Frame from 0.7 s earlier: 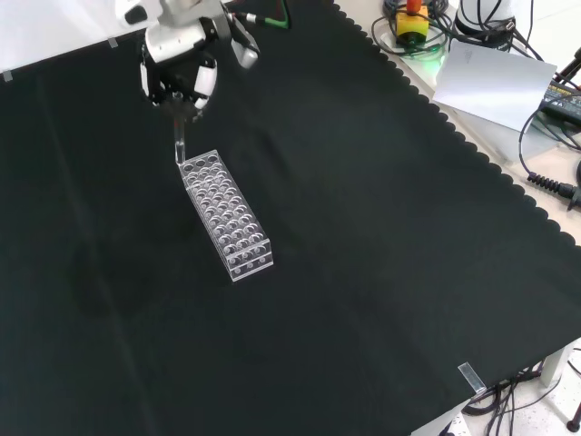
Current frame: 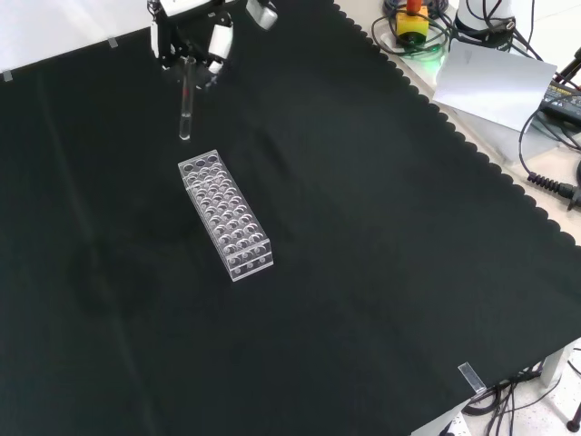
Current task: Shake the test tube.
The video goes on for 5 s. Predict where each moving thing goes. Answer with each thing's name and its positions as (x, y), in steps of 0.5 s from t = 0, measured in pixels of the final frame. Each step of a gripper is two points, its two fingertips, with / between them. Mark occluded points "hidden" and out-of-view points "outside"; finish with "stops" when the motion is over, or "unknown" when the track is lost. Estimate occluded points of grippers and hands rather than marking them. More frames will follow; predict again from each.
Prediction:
clear glass test tube: (187, 98) (214, 112) (212, 95) (192, 56) (201, 70) (210, 84) (219, 97) (215, 95) (192, 60) (183, 44) (198, 81)
robot gripper: (182, 78)/(195, 82) (207, 89)/(222, 91) (206, 71)/(220, 74) (187, 35)/(201, 39) (196, 49)/(210, 53) (205, 63)/(219, 66) (213, 76)/(228, 80) (209, 75)/(224, 78) (187, 41)/(201, 45) (178, 27)/(191, 32) (193, 61)/(207, 65)

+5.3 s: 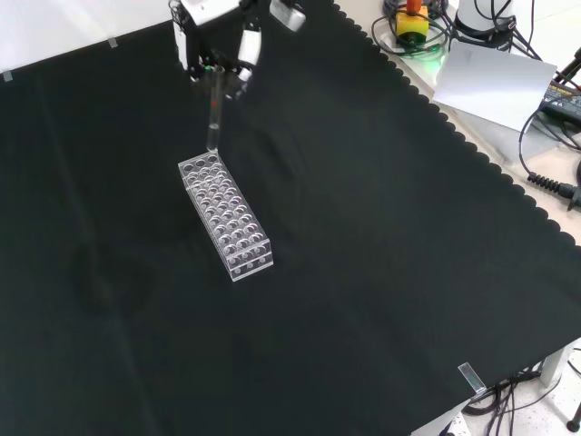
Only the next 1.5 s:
clear glass test tube: (215, 110) (219, 112) (197, 71) (184, 45)
robot gripper: (210, 87)/(224, 91) (212, 89)/(227, 92) (192, 53)/(206, 56) (179, 28)/(193, 32)

